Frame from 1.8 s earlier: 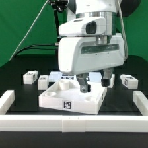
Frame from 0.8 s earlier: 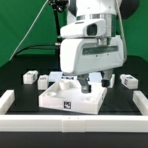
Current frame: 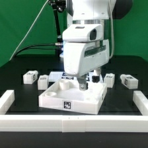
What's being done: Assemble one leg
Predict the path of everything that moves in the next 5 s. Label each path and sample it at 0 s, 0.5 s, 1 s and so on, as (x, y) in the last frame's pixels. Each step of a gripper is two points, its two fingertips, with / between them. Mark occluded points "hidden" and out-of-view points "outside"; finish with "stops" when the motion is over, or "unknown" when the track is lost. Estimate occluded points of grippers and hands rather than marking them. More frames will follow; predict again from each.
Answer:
white square tabletop: (74, 96) (74, 96) (74, 96) (74, 96) (74, 96) (74, 96) (74, 96) (74, 96) (74, 97) (81, 99) (90, 101)
gripper: (85, 89)/(95, 83) (85, 91)/(89, 83) (84, 91)/(87, 83) (87, 84)/(89, 78) (87, 83)/(90, 77) (82, 90)/(85, 83) (82, 91)/(85, 84) (83, 88)/(84, 87) (84, 88)/(84, 87) (82, 89)/(82, 89) (92, 91)/(92, 91)

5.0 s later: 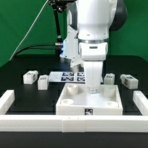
white square tabletop: (90, 101) (97, 102) (108, 105) (111, 106) stops
gripper: (92, 91)/(92, 91) (98, 92)/(97, 92) (104, 95)/(103, 94) (107, 96)/(107, 96) (108, 99)/(105, 93) (108, 100)/(105, 92) (110, 82)/(111, 75) (107, 80)/(113, 74) (108, 79)/(125, 76) (120, 77)/(138, 75) (118, 76)/(136, 75)

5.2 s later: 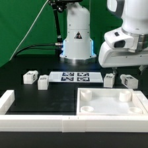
white table leg: (129, 81) (129, 81) (129, 81) (129, 81) (129, 81) (129, 77) (127, 67) (129, 67) (130, 65) (132, 65) (135, 71)
gripper: (119, 76)/(137, 74) (119, 74)/(136, 73) (120, 77)/(137, 76) (120, 80)/(137, 79) (123, 80)/(134, 79) (124, 80)/(132, 79) (122, 67)/(130, 66) (123, 66)/(132, 66) (124, 66)/(133, 65) (126, 65)/(135, 64) (128, 72)/(137, 71)

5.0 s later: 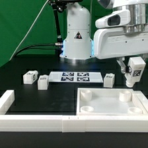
white table leg: (135, 71) (140, 75) (138, 79) (137, 80) (136, 84) (138, 87) (138, 90) (138, 92) (138, 95) stops
gripper: (128, 72)/(137, 71) (133, 76)/(143, 74) (130, 80)/(141, 79) (129, 83)/(140, 81) (127, 86)/(138, 84) (130, 88)/(141, 87) (131, 91)/(141, 89) (131, 95)/(141, 93) (130, 97)/(141, 95) (125, 97)/(145, 94) (122, 90)/(147, 86)

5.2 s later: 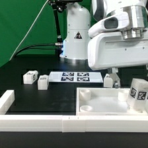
gripper: (123, 88)/(147, 85) (124, 90)/(147, 85) (122, 92)/(146, 87) (129, 91)/(140, 89) (129, 91)/(141, 90) (131, 90)/(143, 92) (132, 90)/(141, 93) (129, 89)/outside (126, 91)/outside (126, 93)/outside (132, 92)/(145, 90)

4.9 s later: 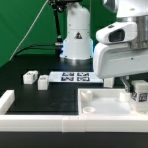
gripper: (131, 92)/outside (132, 90)/(146, 90) (136, 90)/(146, 93) (139, 90)/(146, 94) (130, 89)/outside (127, 92)/outside (129, 93)/outside (132, 92)/(145, 92) (133, 92)/(145, 94) (137, 91)/(144, 95) (137, 90)/(147, 97)

